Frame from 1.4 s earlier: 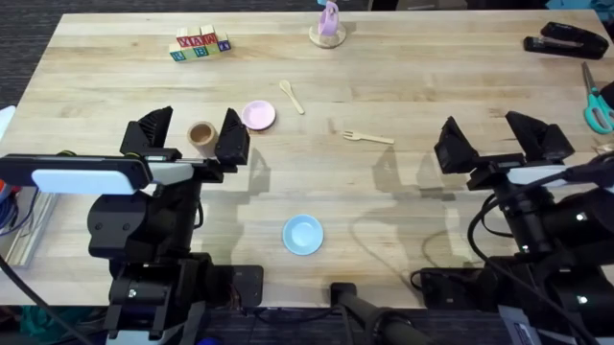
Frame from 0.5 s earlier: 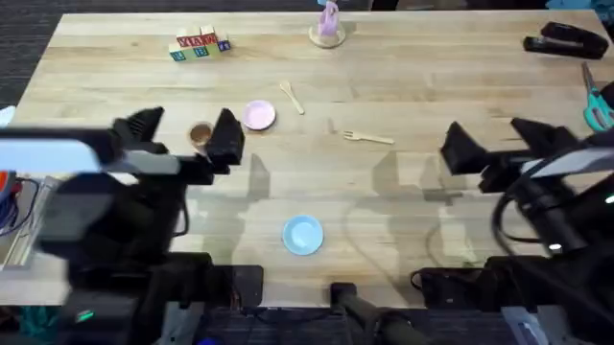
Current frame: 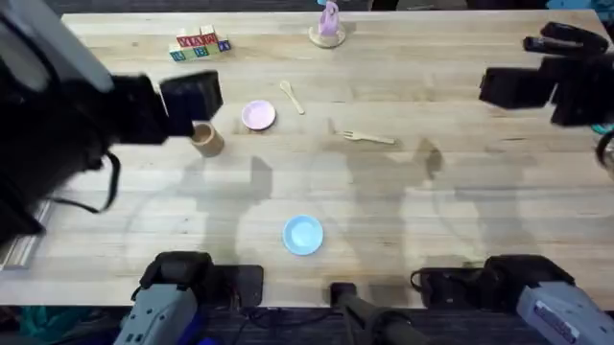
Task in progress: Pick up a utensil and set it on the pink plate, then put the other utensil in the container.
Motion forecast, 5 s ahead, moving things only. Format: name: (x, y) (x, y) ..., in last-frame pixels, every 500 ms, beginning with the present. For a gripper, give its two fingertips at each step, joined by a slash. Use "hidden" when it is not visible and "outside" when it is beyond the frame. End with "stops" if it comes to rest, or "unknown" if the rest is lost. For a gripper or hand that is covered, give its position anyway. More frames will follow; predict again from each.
wooden fork: (367, 138) (367, 138) (367, 138) (367, 138) (367, 138) (367, 138) (367, 138) (367, 138) (367, 137) (362, 132) (358, 127)
robot's left gripper: (126, 77)/(197, 77) (143, 82)/(209, 82) (144, 82)/(209, 82) (129, 85)/(195, 82) (112, 94)/(179, 86) stops
robot's right gripper: (490, 79)/(556, 76) (483, 72)/(547, 64) (468, 75)/(526, 56) (402, 106)/(436, 69) (386, 125)/(405, 88) (375, 141)/(386, 106) (369, 147)/(377, 114) (367, 150)/(373, 122) (367, 143)/(369, 130) (366, 137)/(366, 137) (365, 123)/(365, 122)

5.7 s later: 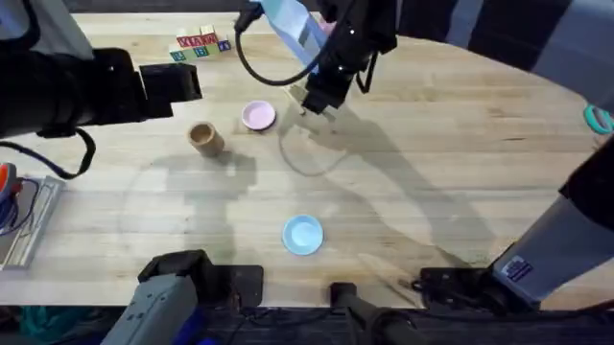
wooden fork: (312, 103) (297, 78) (279, 83) (262, 96) (257, 105) stops
robot's right gripper: (311, 103)/(311, 103) (296, 76)/(296, 76) (272, 82)/(272, 82) (256, 96)/(256, 96) (255, 103)/(255, 103) (253, 107)/(257, 99) (247, 120)/(264, 89) (263, 113)/(282, 84) (284, 73)/(309, 41) (287, 78)/(311, 46) (276, 81)/(302, 52)

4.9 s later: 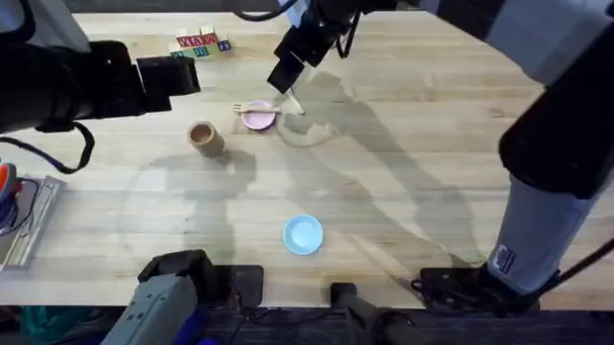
wooden spoon: (292, 96) (292, 96) (292, 96) (292, 96) (292, 96) (292, 95) (300, 80) (311, 62) (321, 43) (321, 37) (321, 30)
robot's left gripper: (108, 84)/(177, 78) (108, 84)/(177, 78) (108, 84)/(177, 78) (108, 84)/(177, 78) (108, 84)/(177, 78) (108, 84)/(177, 78) (107, 82)/(177, 80) (110, 74)/(179, 89) (109, 73)/(168, 91) (98, 73)/(153, 88) (111, 99)/(154, 124)
robot's right gripper: (279, 81)/(303, 50) (275, 74)/(306, 52) (280, 87)/(308, 70) (282, 92)/(306, 78) (285, 95)/(298, 87) (293, 89)/(293, 89) (297, 88)/(297, 88) (308, 53)/(308, 53) (323, 37)/(323, 37) (327, 35)/(327, 35) (332, 33)/(332, 33)

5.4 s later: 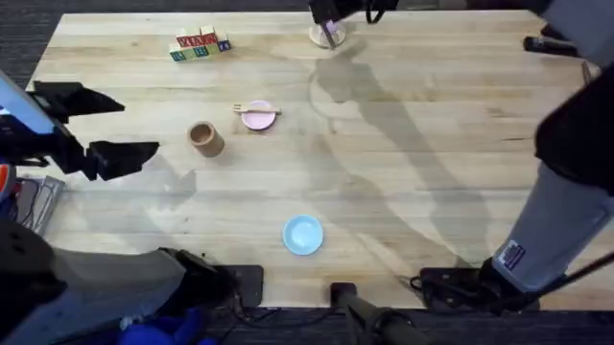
wooden spoon: (321, 25) (295, 6) (298, 4) (273, 12) (231, 25) (197, 48) (176, 71) (174, 86) (178, 107) (179, 120) (181, 123)
robot's left gripper: (123, 107)/(155, 139) (144, 118)/(166, 150) (148, 119)/(169, 150) (148, 119)/(169, 150) (145, 112)/(168, 143) (146, 111)/(169, 143) (146, 112)/(169, 143) (150, 116)/(172, 145) stops
robot's right gripper: (319, 16)/(319, 16) outside outside outside (227, 18)/(227, 18) (204, 56)/(204, 56) (173, 70)/(174, 69) (171, 90)/(171, 90) (179, 107)/(179, 106) (176, 119)/(176, 119) (175, 120)/(175, 119)

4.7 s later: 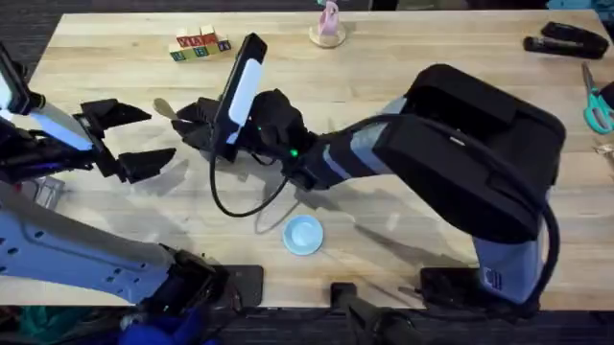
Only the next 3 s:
wooden spoon: (179, 120) (182, 126) (184, 128) (186, 132) stops
robot's left gripper: (150, 116)/(172, 145) (150, 116)/(172, 145) (150, 116)/(172, 145) (150, 116)/(172, 145) (150, 116)/(172, 145) (150, 115)/(171, 144) (115, 83)/(144, 118)
robot's right gripper: (175, 119)/(176, 119) (179, 123)/(179, 123) (182, 127)/(182, 127) (183, 130)/(187, 121) (177, 147)/(194, 103) (186, 148)/(202, 105) (202, 114)/(224, 67)

